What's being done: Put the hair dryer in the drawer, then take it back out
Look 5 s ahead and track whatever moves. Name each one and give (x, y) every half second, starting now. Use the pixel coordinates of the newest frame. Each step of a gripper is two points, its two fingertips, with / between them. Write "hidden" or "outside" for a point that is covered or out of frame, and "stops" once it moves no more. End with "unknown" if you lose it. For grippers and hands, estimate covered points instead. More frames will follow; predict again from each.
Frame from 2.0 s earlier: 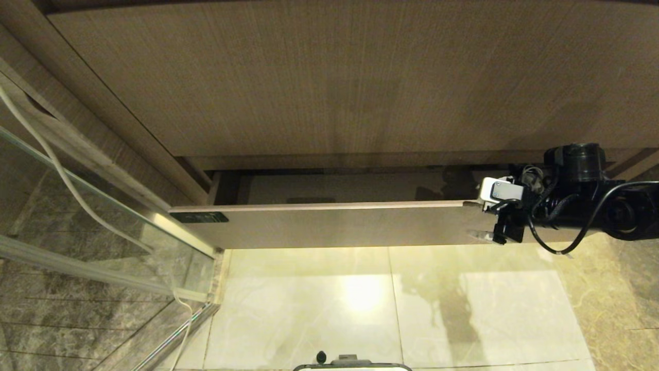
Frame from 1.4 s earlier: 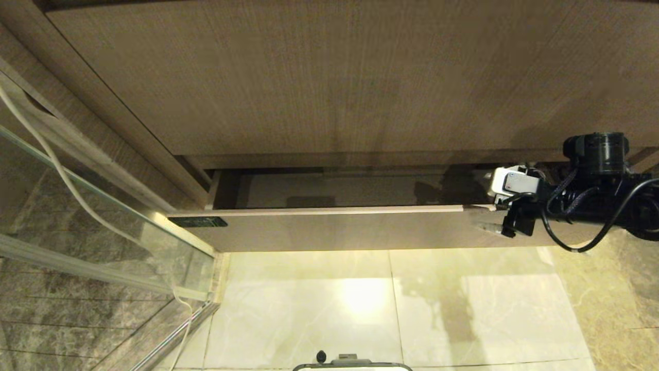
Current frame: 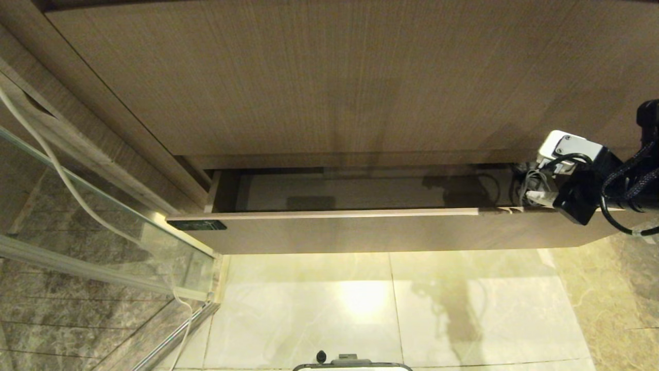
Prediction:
wooden drawer: (401, 209) (402, 215) (405, 224) (408, 235) (412, 250) (414, 262) (415, 269) stops
white hair dryer: (529, 175) (533, 183) (536, 191) (540, 201) (548, 217) (552, 232) (555, 241) stops
robot's right gripper: (528, 193)/(543, 170) (580, 215)/(581, 214) (611, 254)/(612, 253) (594, 212)/(596, 212) (594, 212)/(596, 211) (575, 213)/(583, 212) (571, 225)/(605, 224) (561, 241)/(601, 242) (550, 241)/(590, 240) (544, 239)/(582, 238) (538, 240)/(575, 239)

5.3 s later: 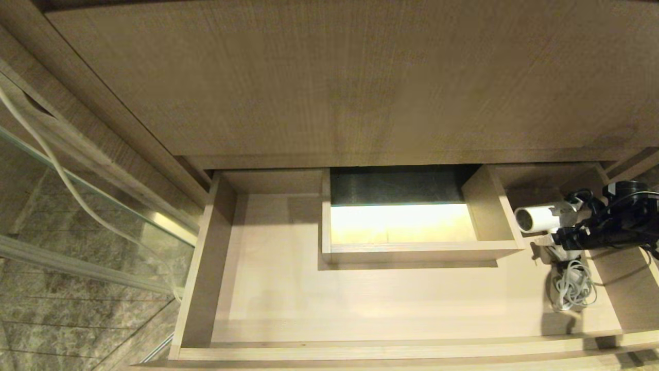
white hair dryer: (555, 241) (555, 241) (555, 241) (555, 241) (555, 241) (559, 239) (566, 237) (570, 237) (574, 233) (584, 226) (594, 219)
robot's right gripper: (536, 242)/(572, 240) (533, 243)/(568, 241) (533, 243)/(567, 239) (537, 239)/(567, 235) (545, 237)/(558, 235) (547, 233)/(560, 232) (553, 228)/(567, 225) (557, 231)/(570, 228) (560, 227)/(573, 224) (572, 222)/(586, 218) (584, 214)/(600, 209)

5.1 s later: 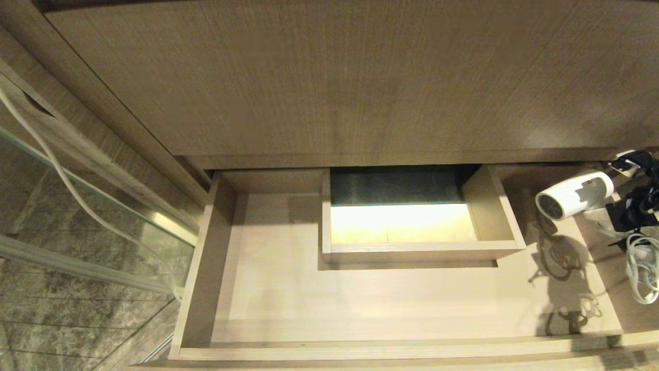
wooden drawer: (415, 269) (415, 269) (415, 269) (415, 269) (415, 269) (415, 269) (413, 275) (408, 281) (404, 286) (401, 290) (398, 292)
white hair dryer: (595, 218) (609, 215) (623, 212) (636, 208) (645, 208) (649, 207) stops
robot's right gripper: (586, 213)/(602, 207) (600, 210)/(617, 204) (620, 220)/(639, 214) (641, 220)/outside outside outside outside outside outside outside outside

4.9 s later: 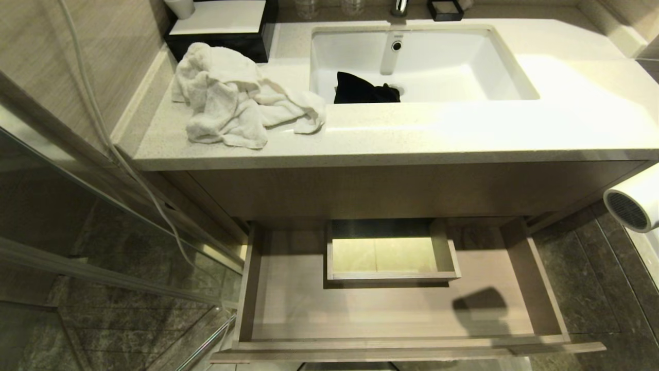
wooden drawer: (398, 292) (398, 294) (399, 307) (399, 319) (399, 323) (399, 323) (399, 323) (399, 323) (399, 323) (399, 323) (399, 317)
white hair dryer: (652, 207) (652, 202) (654, 193) (655, 172) (653, 149) (643, 135) (628, 129) (619, 128) (616, 126) (615, 125) (609, 118)
robot's right gripper: outside outside outside outside outside outside (631, 139)/(648, 130) (608, 144)/(629, 133) (615, 128)/(654, 107) (652, 137)/outside outside

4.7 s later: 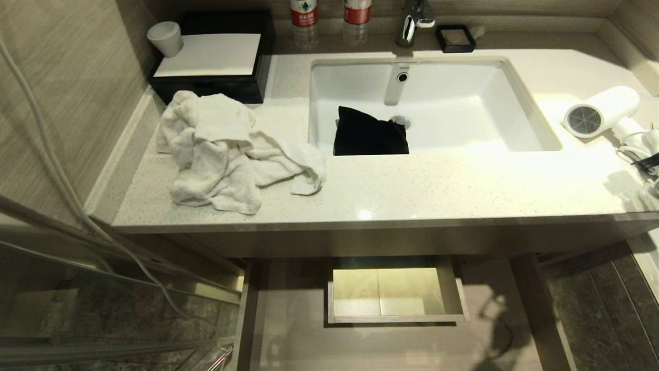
wooden drawer: (399, 323) (399, 312) (397, 293) (399, 286) (400, 280) (403, 276) (406, 271) (410, 268) (414, 267) stops
white hair dryer: (615, 125) (603, 111) (587, 90) (592, 74) (596, 60) hidden hidden hidden hidden hidden hidden

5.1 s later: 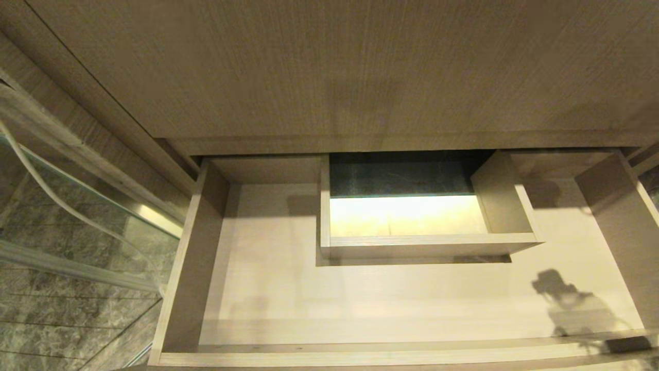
wooden drawer: (415, 264) (415, 264) (415, 264) (414, 257) (413, 237) (411, 213) (409, 192) (406, 182) (406, 178) stops

